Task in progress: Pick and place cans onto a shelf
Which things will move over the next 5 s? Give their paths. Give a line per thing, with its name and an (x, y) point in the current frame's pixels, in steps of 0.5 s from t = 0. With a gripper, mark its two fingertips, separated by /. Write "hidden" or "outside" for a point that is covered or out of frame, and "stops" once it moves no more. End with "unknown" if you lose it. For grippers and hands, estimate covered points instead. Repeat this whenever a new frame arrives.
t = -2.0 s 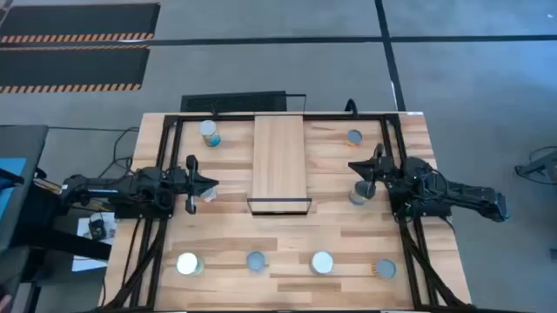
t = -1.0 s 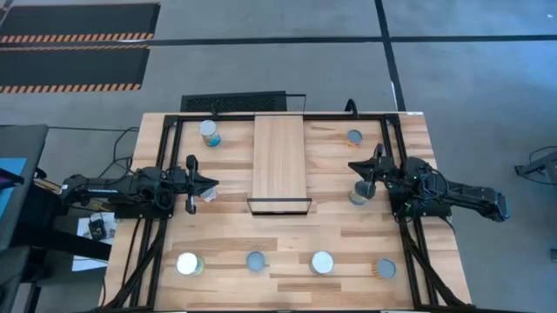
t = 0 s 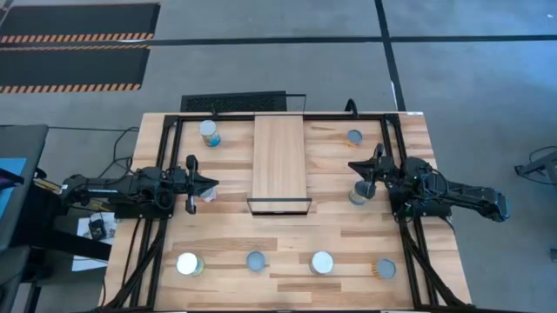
tall silver can with yellow and blue label: (361, 192) (361, 192) (361, 192) (361, 192) hidden hidden hidden hidden hidden (321, 166) (298, 159)
robot's right gripper: (348, 165)/(349, 163) (352, 159)/(352, 157) (354, 158)/(354, 157) (351, 181)/(351, 181) (358, 193)/(363, 185) (359, 193)/(364, 187) (358, 194)/(365, 184) (357, 196)/(361, 190) (348, 189)/(348, 188) (323, 165)/(323, 165) (300, 157)/(300, 156)

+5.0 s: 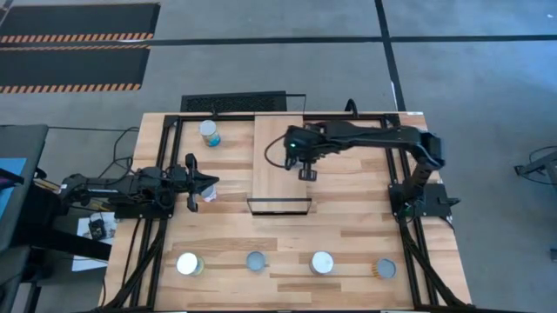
robot's right gripper: (300, 157)/(300, 156) (296, 156)/(296, 155) (295, 162)/(295, 161) (295, 162)/(295, 160) (294, 162)/(294, 160) (295, 164)/(295, 159) (312, 165)/(312, 165) (331, 152)/(331, 152) (348, 146)/(351, 144) (345, 144)/(353, 138) (341, 144)/(341, 144)

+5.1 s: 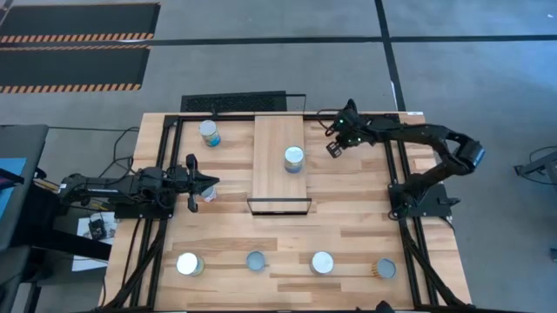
small orange can: hidden (308, 138) (296, 135) (292, 142) stops
robot's right gripper: (336, 142)/(337, 141) (305, 144)/(305, 143) (293, 142)/(293, 141) (290, 148)/(290, 148) (291, 152)/(291, 148) (296, 146)/(296, 141) (292, 154)/(292, 153) (291, 159)/(291, 158) (293, 157)/(293, 157) (294, 149)/(294, 149) (310, 159)/(310, 159)

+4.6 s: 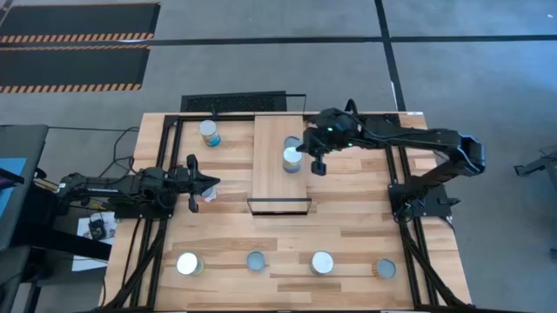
pink and white can: (208, 192) (208, 192) (208, 192) (208, 192) hidden hidden hidden hidden (259, 125) (288, 118) (294, 120)
robot's left gripper: (220, 181)/(220, 181) (220, 182)/(220, 182) (218, 176)/(218, 176) (216, 178)/(216, 178) (213, 187)/(214, 190) (210, 188)/(214, 194) (209, 190)/(213, 197) (223, 181)/(223, 181) (260, 126)/(260, 126) (289, 121)/(289, 121) (293, 121)/(293, 121)
robot's right gripper: (296, 150)/(296, 150) (315, 159)/(315, 158) (327, 159)/(327, 159) (329, 160)/(329, 159) (330, 156)/(330, 156) (334, 146)/(334, 145) stops

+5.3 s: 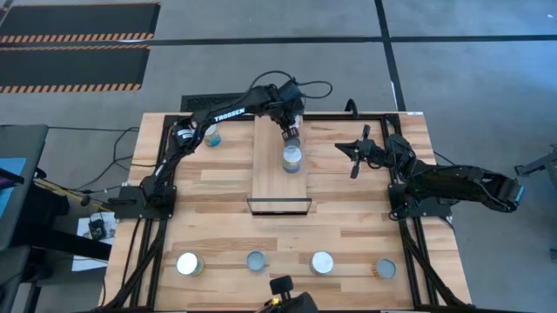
robot's left gripper: (292, 123)/(292, 123) (292, 125)/(292, 125) (291, 127)/(291, 127) (292, 127)/(292, 127) (292, 126)/(293, 129) (292, 120)/(293, 124) (295, 122)/(295, 122) (295, 121)/(295, 121) (279, 132)/(279, 132) (256, 150)/(256, 150) (244, 161)/(244, 161)
robot's right gripper: (335, 145)/(335, 144) (335, 145)/(335, 144) (335, 145)/(335, 144) (335, 145)/(335, 144) (335, 145)/(335, 144) (335, 145)/(335, 144) (335, 145)/(335, 144) (335, 145)/(335, 144) (334, 145)/(335, 144) (322, 165)/(322, 164) (335, 204)/(335, 203)

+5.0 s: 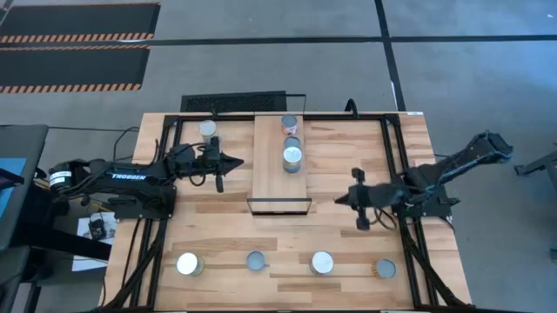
tall silver can with reddish label: (321, 263) (321, 263) (321, 263) (321, 263) (319, 262) (316, 260) (298, 247) (303, 209) (308, 170) (306, 176) (305, 181)
robot's left gripper: (244, 161)/(244, 161) (243, 168)/(243, 168) (244, 172)/(244, 172) (244, 172)/(244, 172) (244, 172)/(244, 172) (245, 179)/(245, 179) (245, 178)/(245, 178) stops
robot's right gripper: (335, 204)/(335, 203) (338, 247)/(337, 245) (332, 279)/(329, 267) (331, 277)/(328, 268) (325, 275)/(322, 267) (320, 270)/(320, 269) (307, 254)/(307, 253) (308, 170)/(308, 170) (314, 176)/(314, 176) (317, 181)/(317, 181) (309, 183)/(309, 183)

